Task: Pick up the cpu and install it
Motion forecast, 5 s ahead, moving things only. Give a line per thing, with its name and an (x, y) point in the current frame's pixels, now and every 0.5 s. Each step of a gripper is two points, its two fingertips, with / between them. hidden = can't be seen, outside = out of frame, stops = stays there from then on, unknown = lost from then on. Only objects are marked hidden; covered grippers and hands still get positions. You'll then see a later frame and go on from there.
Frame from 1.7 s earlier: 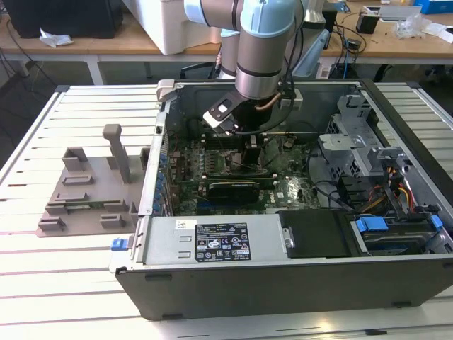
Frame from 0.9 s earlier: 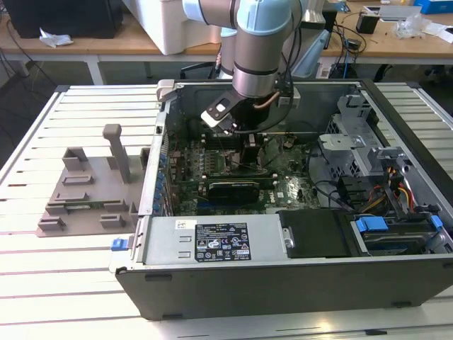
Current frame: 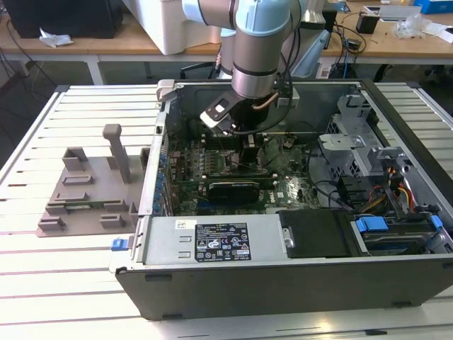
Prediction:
gripper: (242, 168)/(240, 154) (242, 168)/(240, 154) (243, 169)/(239, 153) (243, 165)/(240, 149) (242, 162)/(240, 153) (241, 158)/(241, 157) (241, 159)/(241, 159) (243, 160)/(243, 160) (244, 154)/(244, 154) (245, 148)/(245, 148) (245, 144)/(245, 144)

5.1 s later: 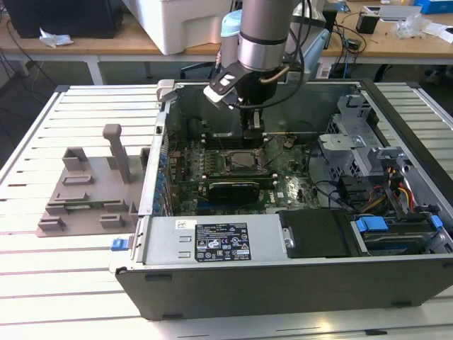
gripper: (245, 144)/(245, 143) (246, 140)/(246, 140) (246, 137)/(246, 137) (246, 135)/(246, 135) (247, 132)/(247, 131) (247, 128)/(247, 128) (247, 123)/(247, 122) (248, 118)/(248, 118) (248, 118)/(248, 118) (248, 118)/(248, 118) (254, 118)/(254, 118)

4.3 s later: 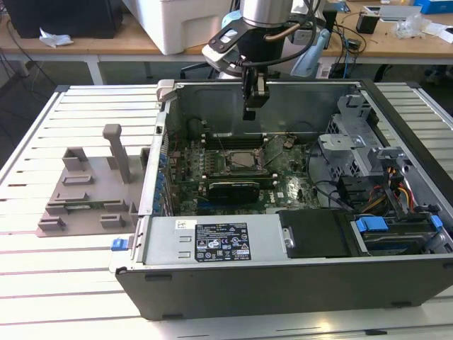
gripper: (248, 118)/(248, 118) (249, 118)/(249, 118) (259, 118)/(259, 118) (270, 118)/(270, 117) (274, 118)/(274, 118) (280, 119)/(279, 119) (281, 124)/(281, 124) (285, 126)/(285, 126) (290, 127)/(290, 126) (294, 127)/(294, 127) (296, 129)/(296, 129)

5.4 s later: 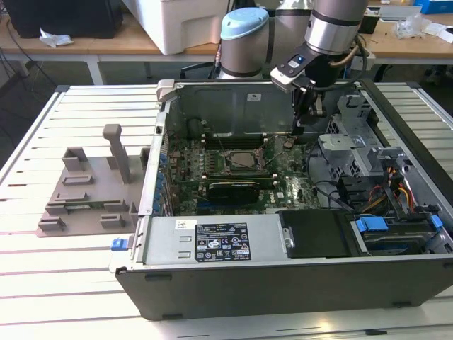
metal CPU socket cover: (270, 150) (270, 150) (270, 150) (270, 150) (270, 150) (269, 149) (267, 149) (265, 148) (263, 148) (261, 147) (256, 148)
gripper: (296, 133)/(295, 132) (294, 140)/(294, 140) (293, 142)/(293, 142) (293, 144)/(293, 144) (289, 145)/(289, 145) (283, 145)/(283, 145) (278, 145)/(278, 145) (274, 145)/(274, 145) (270, 145)/(270, 145) (268, 145)/(268, 145) (265, 146)/(265, 145)

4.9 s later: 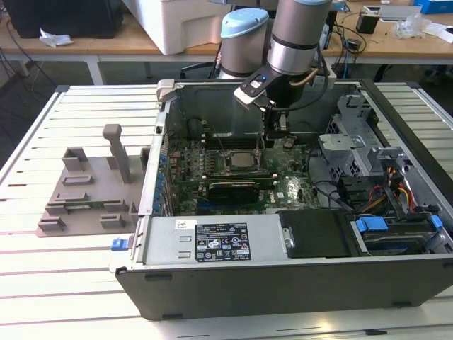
metal CPU socket cover: (260, 147) (246, 153) (243, 159) stops
gripper: (266, 146)/(266, 145) (264, 146)/(264, 145) (260, 146)/(260, 146) (256, 147)/(256, 147) (253, 148)/(253, 148) (252, 149)/(251, 149) (248, 153)/(248, 153) (236, 155)/(236, 155) (232, 157)/(232, 157) (228, 158)/(228, 158) (227, 159)/(227, 159)

